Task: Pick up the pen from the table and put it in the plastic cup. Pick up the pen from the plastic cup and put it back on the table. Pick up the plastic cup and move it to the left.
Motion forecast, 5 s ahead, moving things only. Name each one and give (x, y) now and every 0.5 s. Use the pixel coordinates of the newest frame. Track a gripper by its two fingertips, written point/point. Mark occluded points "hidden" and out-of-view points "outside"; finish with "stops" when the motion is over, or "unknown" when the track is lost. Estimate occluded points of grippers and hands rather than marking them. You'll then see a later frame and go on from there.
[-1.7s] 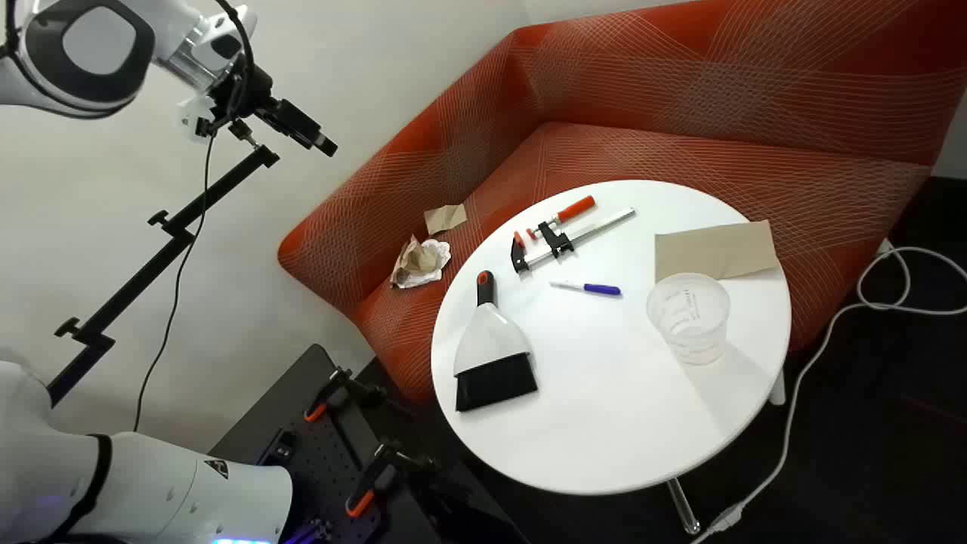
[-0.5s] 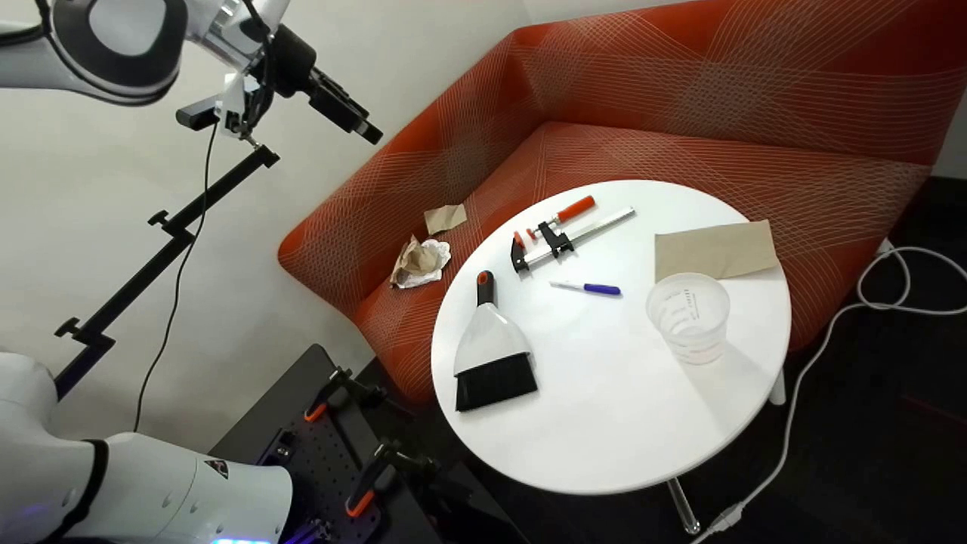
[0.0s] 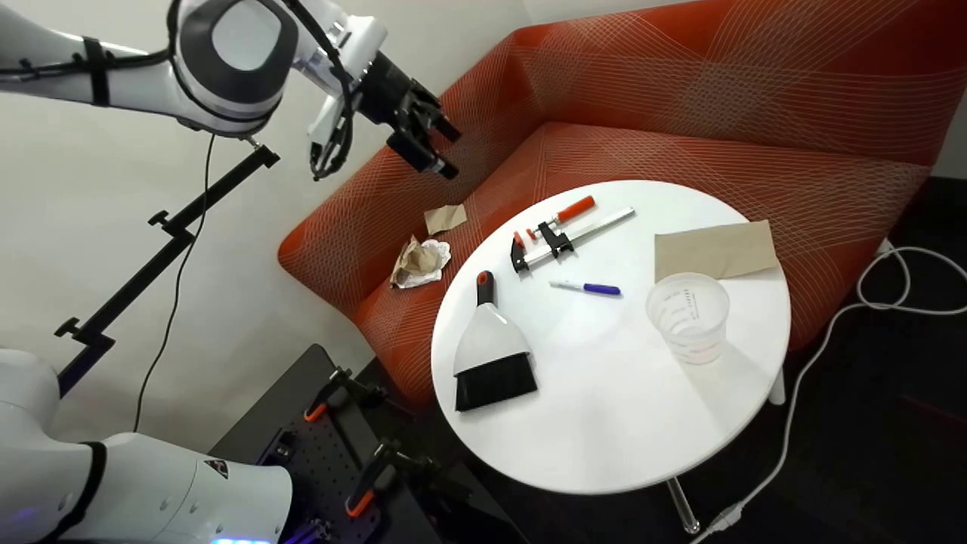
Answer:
blue and white pen: (586, 287) (586, 287) (586, 287) (586, 287) (586, 287) (586, 287) (586, 287) (586, 287) (586, 287) (586, 277) (586, 251)
gripper: (455, 171)/(456, 137) (489, 231)/(504, 190) (507, 270)/(528, 231) (531, 279)/(552, 238) (532, 272)/(554, 231) (561, 275)/(583, 232) (583, 293)/(605, 252) (595, 303)/(617, 263) (606, 300)/(619, 275) (612, 290)/(616, 282) (610, 258)/(615, 250)

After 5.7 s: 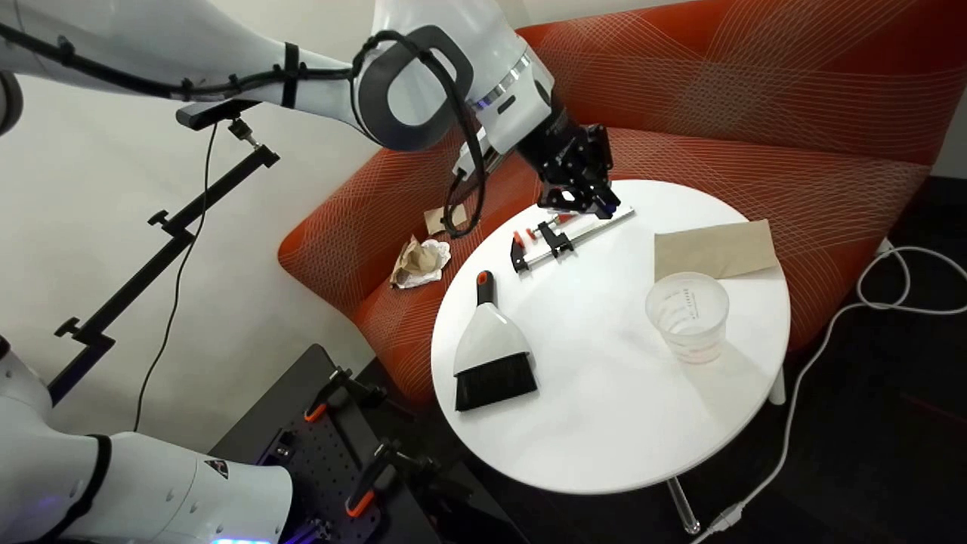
blue and white pen: (586, 213) (604, 201) (628, 198) (650, 220) (663, 254) (679, 275) (688, 296) (696, 324) stops
gripper: (609, 216)/(615, 206) (623, 202)/(630, 190) (649, 193)/(658, 180) (660, 220)/(672, 205) (667, 252)/(680, 239) (689, 267)/(701, 254) (699, 288)/(710, 276) (693, 310)/(726, 277) (669, 314)/(726, 261) (664, 312)/(722, 262) (665, 312)/(711, 273)

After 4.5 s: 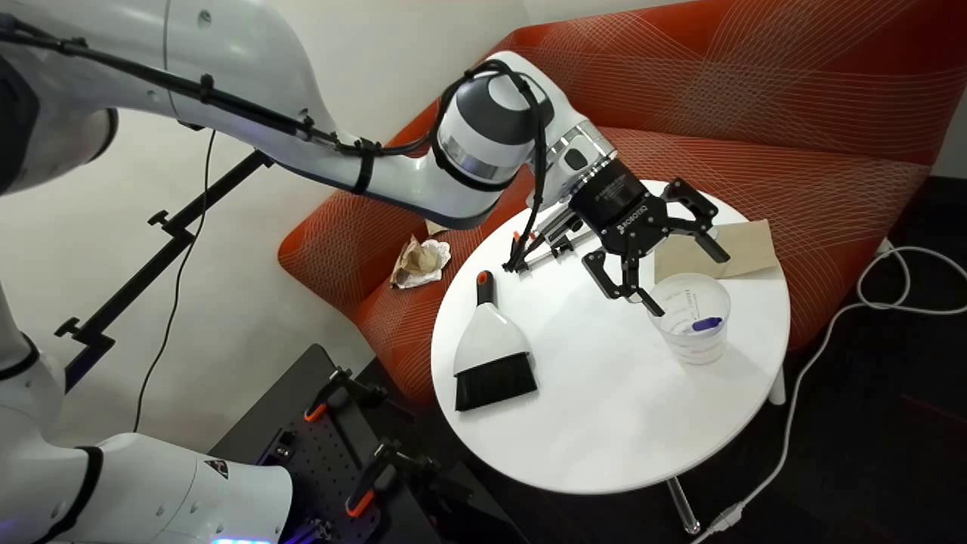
blue and white pen: (697, 326) (697, 326) (697, 326) (697, 326) (697, 326) (697, 326) (696, 326) (695, 326) (698, 326) (709, 321) (698, 303)
gripper: (664, 312)/(722, 262) (666, 312)/(710, 275) (678, 304)/(691, 293) (665, 312)/(680, 299) (668, 312)/(682, 301) (669, 320)/(688, 304) (674, 330)/(699, 308) (685, 324)/(708, 303) (699, 325)/(722, 305) (713, 322)/(726, 310) (712, 308)/(722, 299)

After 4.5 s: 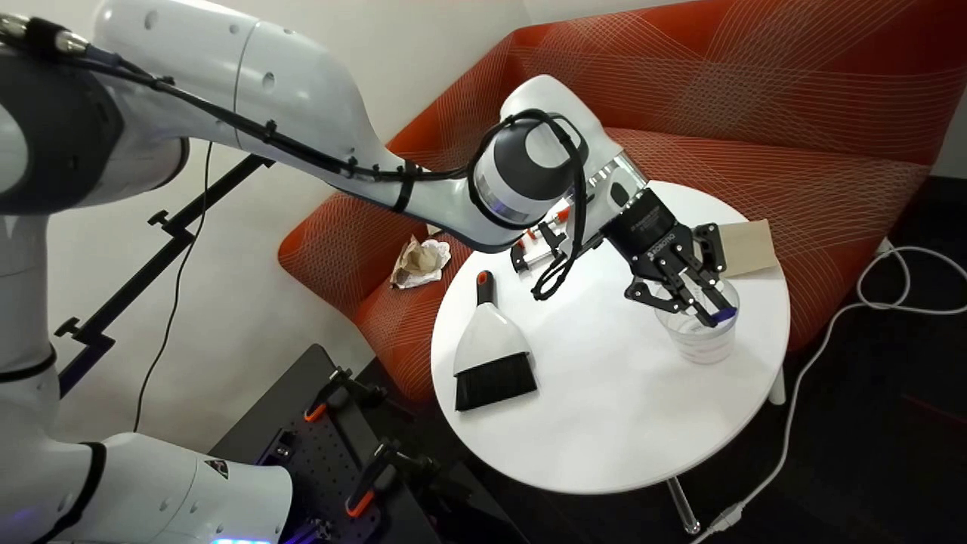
blue and white pen: (710, 322) (699, 304) (688, 287) (652, 290) (600, 307) (548, 324) (547, 343) (569, 355) (586, 371) (591, 394) (585, 394)
gripper: (712, 324)/(727, 310) (712, 309)/(721, 299) (697, 288)/(707, 278) (662, 262)/(672, 250) (584, 284)/(595, 272) (542, 329)/(552, 320) (549, 349)/(559, 341) (572, 364)/(581, 357) (588, 373)/(598, 366) (578, 380)/(613, 355) (566, 356)/(612, 308)

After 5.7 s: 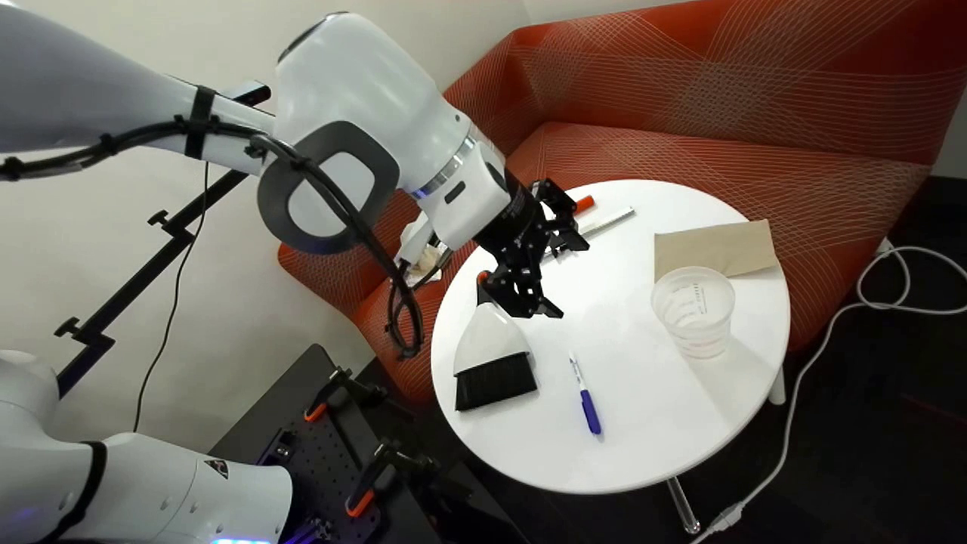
clear plastic cup: (694, 311) (694, 311) (694, 311) (694, 311) (694, 311) (694, 311) (694, 311) (693, 310) (692, 305) (680, 298) (640, 289)
gripper: (560, 313)/(583, 251) (566, 304)/(577, 245) (575, 306)/(584, 248) (626, 288)/(615, 236) (665, 292)/(635, 250) (680, 292)/(642, 255) (684, 299)/(645, 263) (686, 299)/(659, 273) (678, 289)/(674, 286) (681, 284)/(679, 282) (635, 271)/(633, 269)

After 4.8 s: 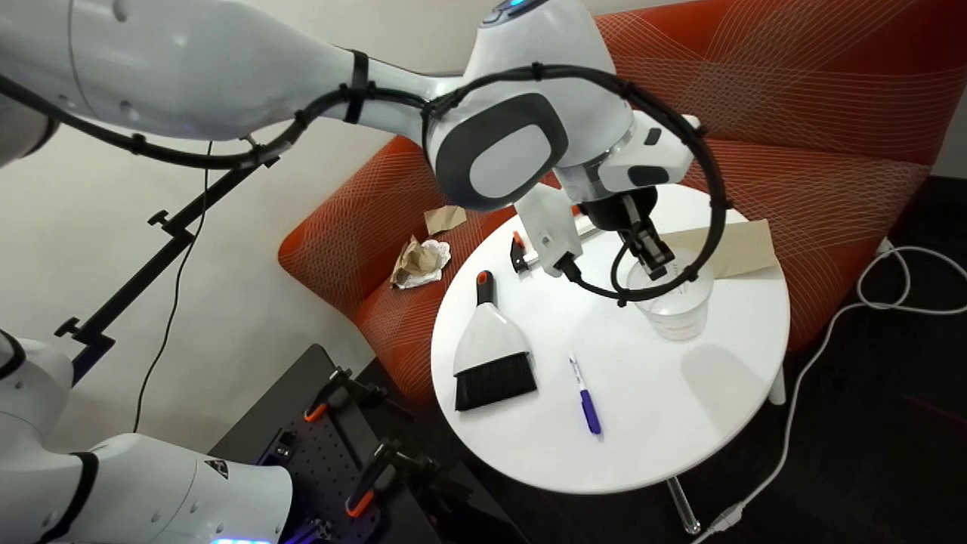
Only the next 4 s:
clear plastic cup: (671, 293) (595, 282) (538, 267) (528, 254) (532, 261) (540, 265) stops
gripper: (661, 275)/(660, 273) (587, 266)/(585, 264) (531, 255)/(530, 254) (516, 243)/(515, 242) (521, 252)/(519, 251) (530, 258)/(528, 257) (540, 261)/(524, 254) (536, 247)/(505, 236) (516, 234)/(485, 223)

